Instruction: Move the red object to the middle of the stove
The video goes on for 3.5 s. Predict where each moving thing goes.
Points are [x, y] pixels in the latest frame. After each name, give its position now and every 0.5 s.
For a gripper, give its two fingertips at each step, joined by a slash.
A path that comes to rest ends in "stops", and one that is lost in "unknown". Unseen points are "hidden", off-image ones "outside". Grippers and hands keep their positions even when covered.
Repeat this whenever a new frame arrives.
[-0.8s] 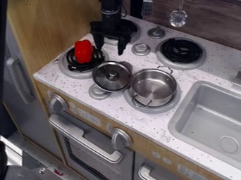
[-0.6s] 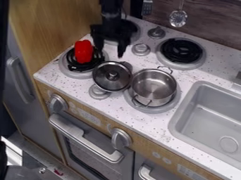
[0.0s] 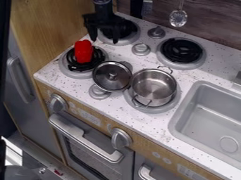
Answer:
red bell pepper: [84, 51] [84, 51] [84, 51] [81, 52] [81, 52] [88, 49] [121, 41] [126, 50]
black robot gripper: [94, 41]/[115, 43] [71, 32]/[93, 32] [64, 35]/[87, 35] [69, 58]/[90, 58] [70, 64]/[92, 63] [79, 60]/[99, 59] [112, 48]/[132, 50] [117, 57]/[136, 59]

